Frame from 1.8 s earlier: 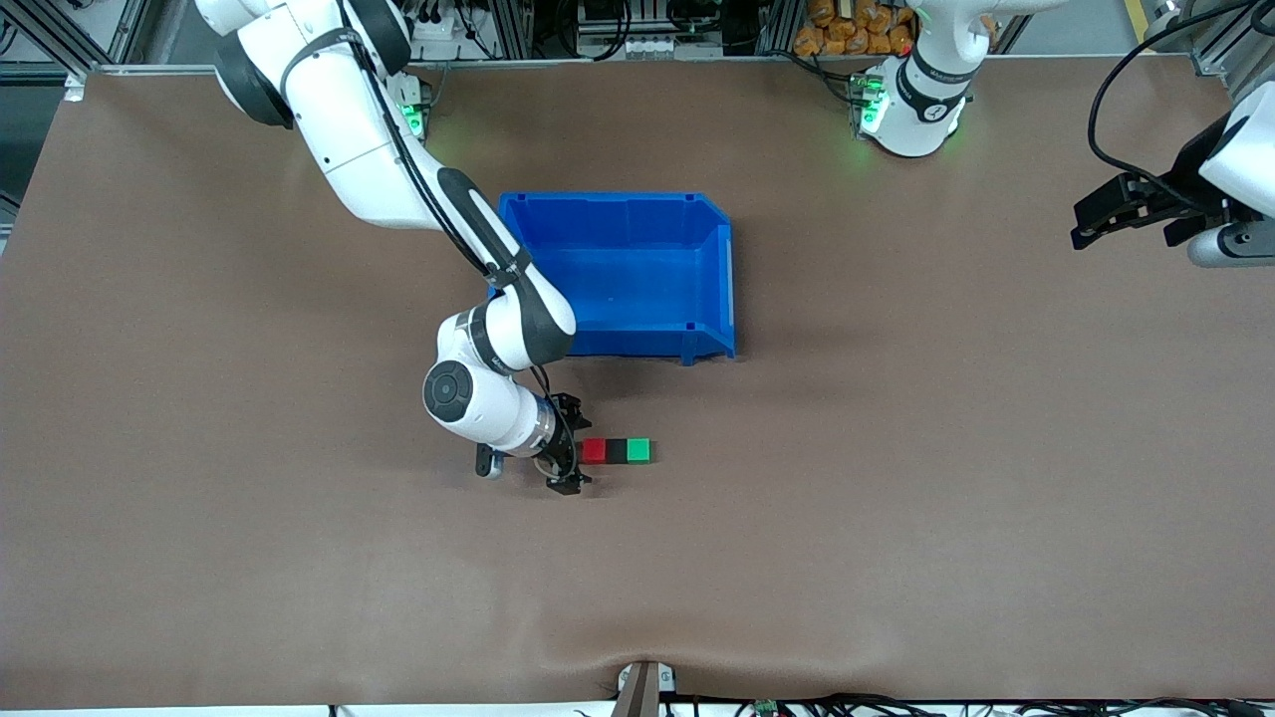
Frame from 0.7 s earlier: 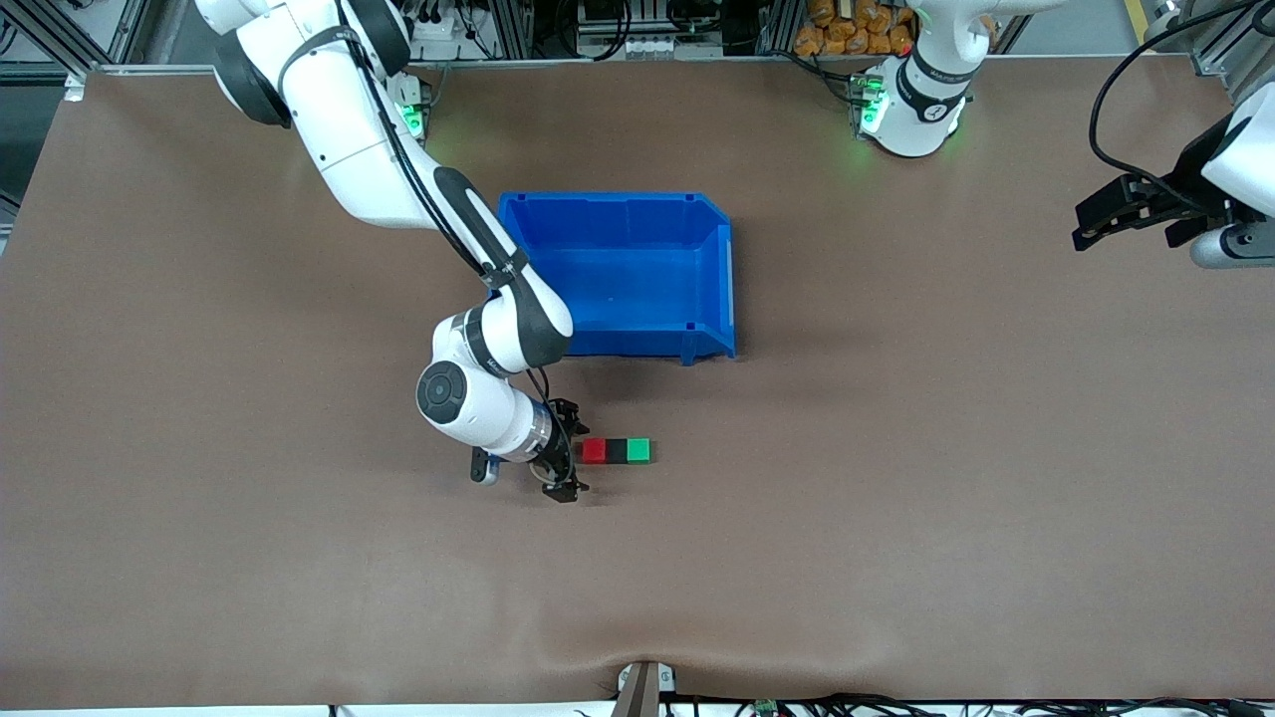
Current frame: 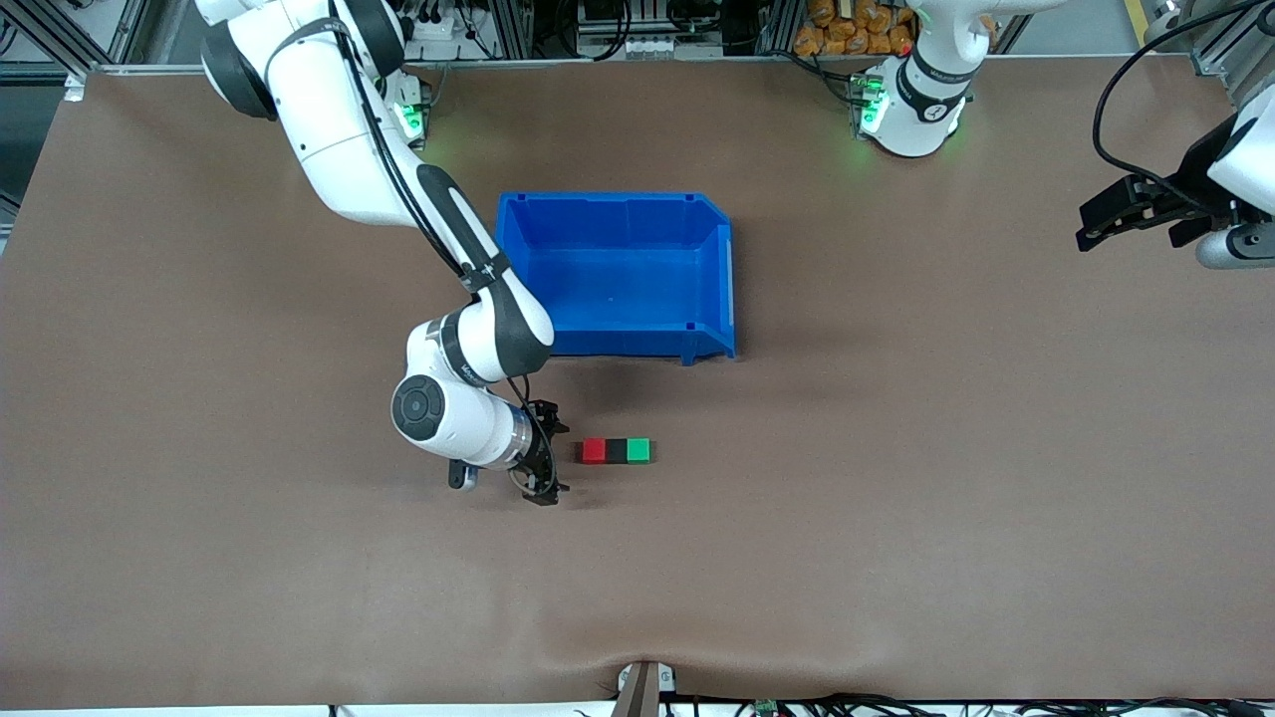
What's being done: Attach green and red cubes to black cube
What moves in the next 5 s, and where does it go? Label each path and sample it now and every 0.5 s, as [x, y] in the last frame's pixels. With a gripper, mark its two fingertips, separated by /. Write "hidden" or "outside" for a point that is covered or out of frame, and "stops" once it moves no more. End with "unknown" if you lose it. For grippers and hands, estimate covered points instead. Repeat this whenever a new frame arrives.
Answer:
left gripper: [570, 428]/[570, 488] [560, 436]/[560, 496] [548, 438]/[552, 498] [526, 429]/[533, 490] [504, 420]/[514, 482] [482, 417]/[492, 481] [459, 415]/[469, 480] [429, 413]/[445, 478] [397, 405]/[419, 468] [375, 399]/[403, 460] [345, 391]/[377, 451]
right gripper: [1082, 249]/[1078, 233] [1072, 247]/[1068, 231] [1072, 247]/[1068, 231] [1074, 250]/[1070, 234] [1076, 253]/[1072, 237] [1080, 249]/[1076, 234] [1085, 243]/[1081, 228] [1093, 230]/[1087, 215] [1098, 229]/[1092, 213] [1071, 229]/[1067, 213] [1050, 226]/[1046, 210]

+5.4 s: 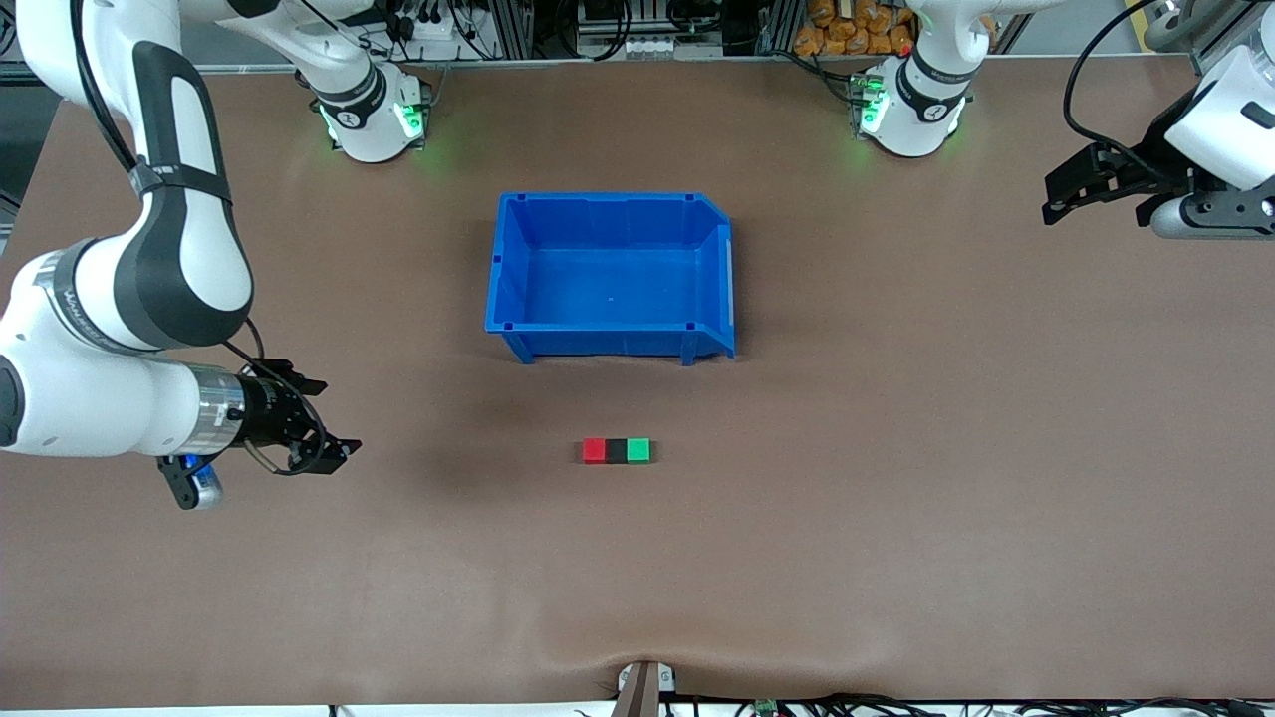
left gripper: [327, 384]/[361, 444] [299, 374]/[335, 432] [271, 372]/[311, 428] [256, 369]/[296, 424] [221, 370]/[263, 419] [189, 368]/[230, 406] [152, 364]/[186, 387] [134, 351]/[154, 365] [126, 333]/[136, 345] [113, 314]/[115, 326] [106, 294]/[105, 306]

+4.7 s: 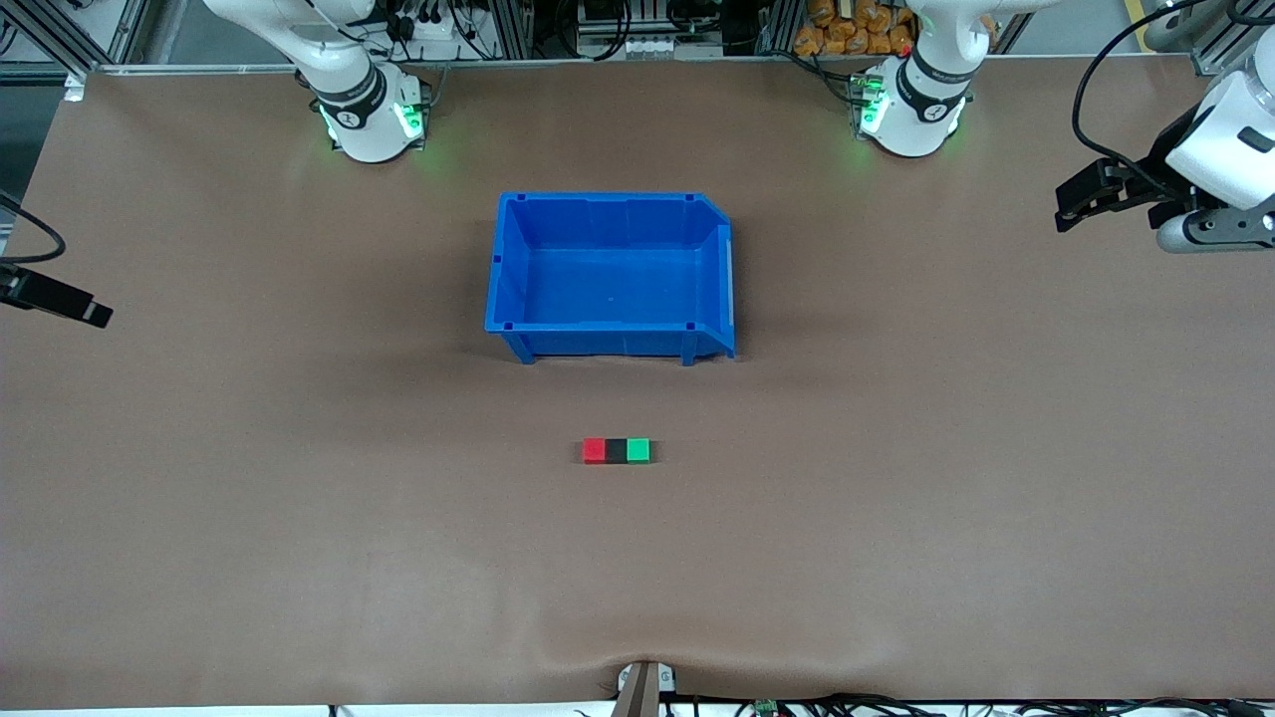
left gripper: [108, 309]/[108, 321] [105, 287]/[104, 300] [102, 265]/[100, 279] [111, 253]/[108, 269] [117, 245]/[114, 261] [127, 233]/[123, 249] [127, 227]/[124, 243] [131, 219]/[127, 235] stops
right gripper: [1060, 231]/[1056, 215] [1068, 233]/[1064, 217] [1076, 235]/[1072, 219] [1099, 235]/[1094, 219] stops

